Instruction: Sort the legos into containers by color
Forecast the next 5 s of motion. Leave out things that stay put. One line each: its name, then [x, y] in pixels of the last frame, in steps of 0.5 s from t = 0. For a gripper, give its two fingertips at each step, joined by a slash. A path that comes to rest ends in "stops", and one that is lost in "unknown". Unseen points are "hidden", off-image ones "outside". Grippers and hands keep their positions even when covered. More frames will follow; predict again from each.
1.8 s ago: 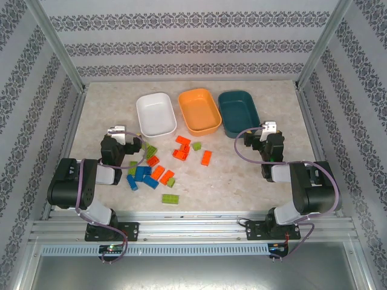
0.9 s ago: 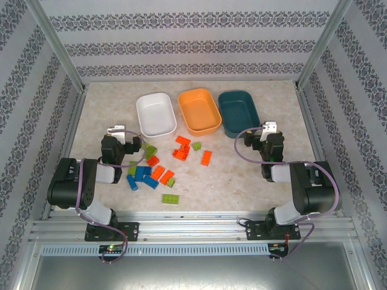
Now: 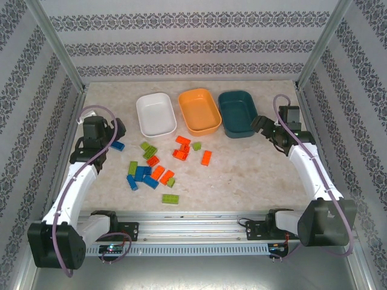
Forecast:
long orange lego brick: [206, 158] [206, 158] [206, 158] [206, 158] [206, 158] [207, 158] [212, 159] [229, 153] [240, 134] [239, 121] [237, 118]
robot's left gripper: [96, 135]/[116, 123] [121, 153]/[139, 144] [127, 165]/[145, 156] [127, 167]/[144, 157] [127, 169]/[144, 158] [127, 169]/[144, 158] [128, 169]/[145, 159] [133, 167]/[149, 156] [139, 164]/[154, 152] [138, 164]/[154, 152] [136, 168]/[152, 157]
robot's right gripper: [257, 125]/[275, 136] [232, 151]/[249, 160] [208, 161]/[226, 163] [202, 160]/[217, 161] [201, 159]/[214, 160] [203, 160]/[212, 160] [209, 163]/[214, 163] [226, 155]/[231, 156] [238, 132]/[243, 135] [237, 119]/[241, 123] [235, 115]/[238, 119]

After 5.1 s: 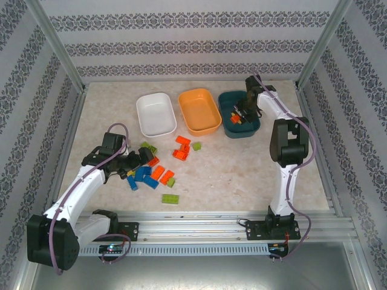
small green lego brick: [197, 146] [197, 146] [197, 146] hidden hidden [197, 146] hidden hidden [202, 117] [201, 123] [200, 125]
robot's left gripper: [135, 169]/[152, 158] [132, 172]/[150, 162] [135, 168]/[151, 158] [135, 165]/[151, 155] [132, 170]/[150, 160] [131, 170]/[149, 161] [131, 170]/[149, 161] [132, 172]/[149, 163] [138, 171]/[154, 161] [150, 178]/[167, 175] [162, 175]/[176, 178]
robot's right gripper: [235, 116]/[238, 120] [232, 116]/[241, 125] [205, 134]/[222, 133] [199, 159]/[216, 155] [190, 151]/[204, 147] [192, 147]/[201, 145] [194, 147]/[200, 146] [203, 143]/[209, 142] [204, 113]/[211, 114] [200, 122]/[207, 123] [205, 121]/[215, 122]

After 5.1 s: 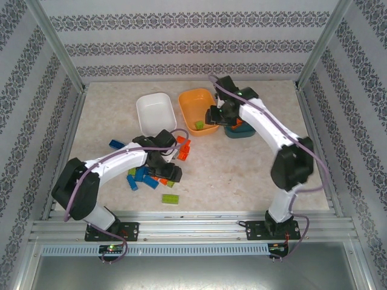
small green lego brick: [171, 182] [171, 182] [171, 182] [174, 177] [191, 135] [194, 123] [193, 119] stops
robot's left gripper: [164, 177]/[177, 180] [166, 179]/[175, 183] [168, 181]/[173, 183] [172, 176]/[175, 177] [191, 132]/[194, 132] [196, 112]/[200, 111] [191, 110]/[196, 107] [190, 112]/[199, 108] [152, 147]/[168, 142] [124, 173]/[140, 161] [123, 183]/[138, 166]
robot's right gripper: [209, 122]/[220, 124] [217, 153]/[226, 156] [215, 149]/[225, 152] [222, 148]/[232, 151] [228, 157]/[242, 163] [224, 163]/[239, 168] [219, 164]/[239, 170] [219, 170]/[239, 177] [192, 179]/[209, 178] [174, 204]/[185, 189] [173, 206]/[180, 189]

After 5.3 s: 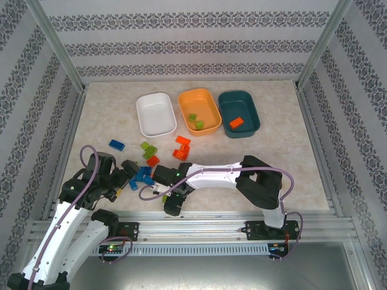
long green lego brick: [171, 199] [171, 196] [179, 185] [190, 155] [196, 120] [195, 108] [193, 105] stops
robot's left gripper: [122, 188]/[137, 170] [121, 190]/[136, 173] [123, 186]/[138, 168] [134, 177]/[150, 162] [135, 177]/[153, 165] [132, 179]/[152, 168] [136, 172]/[155, 161] [139, 170]/[158, 161] [159, 155]/[178, 155] [172, 151]/[190, 155] [173, 156]/[188, 160]
robot's right gripper: [173, 210]/[179, 193] [172, 201]/[176, 192] [179, 192]/[184, 186] [193, 159]/[199, 159] [193, 117]/[199, 119] [194, 107]/[201, 111] [200, 108]/[208, 113] [193, 126]/[205, 129] [208, 149]/[221, 154] [222, 152]/[235, 158] [223, 154]/[236, 160]

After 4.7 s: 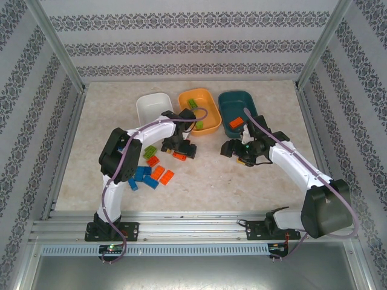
long orange lego brick: [180, 155] [178, 156] [200, 140] [222, 124] [237, 121] [245, 127] [246, 129] [246, 130] hidden hidden hidden
robot's left gripper: [171, 153]/[189, 157] [174, 157]/[187, 160] [180, 156]/[192, 156] [216, 128]/[226, 122] [236, 126]/[245, 119] [237, 126]/[247, 116] [234, 125]/[244, 117] [202, 103]/[217, 97] [137, 146]/[152, 137] [126, 153]/[141, 143] [123, 153]/[138, 142]
robot's right gripper: [223, 154]/[236, 160] [224, 153]/[237, 160] [234, 146]/[247, 154] [243, 143]/[255, 151] [245, 142]/[257, 149] [244, 143]/[256, 151] [244, 142]/[256, 150] [222, 150]/[235, 156] [186, 151]/[201, 154] [177, 151]/[191, 153] [177, 151]/[190, 152]

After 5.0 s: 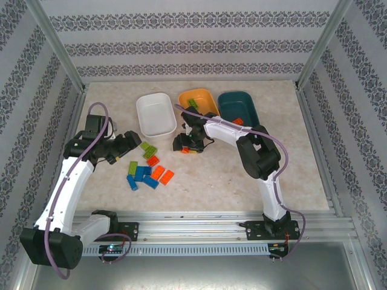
small orange lego brick: [184, 149] [186, 146] [187, 144] hidden [233, 113] [231, 113] [229, 114] hidden hidden hidden hidden
robot's left gripper: [123, 153]/[138, 142] [123, 153]/[138, 142] [124, 153]/[139, 142] [129, 154]/[143, 142] [134, 162]/[150, 149] [132, 165]/[149, 153] [132, 165]/[149, 154] [112, 167]/[131, 154] [105, 155]/[121, 140] [105, 151]/[120, 137] [110, 152]/[118, 144]
robot's right gripper: [177, 151]/[190, 152] [182, 151]/[190, 152] [183, 149]/[189, 149] [206, 125]/[213, 127] [230, 115]/[236, 119] [228, 108]/[234, 112] [228, 110]/[237, 116] [214, 102]/[225, 106] [196, 136]/[207, 138] [201, 143]/[212, 146] [200, 144]/[211, 147]

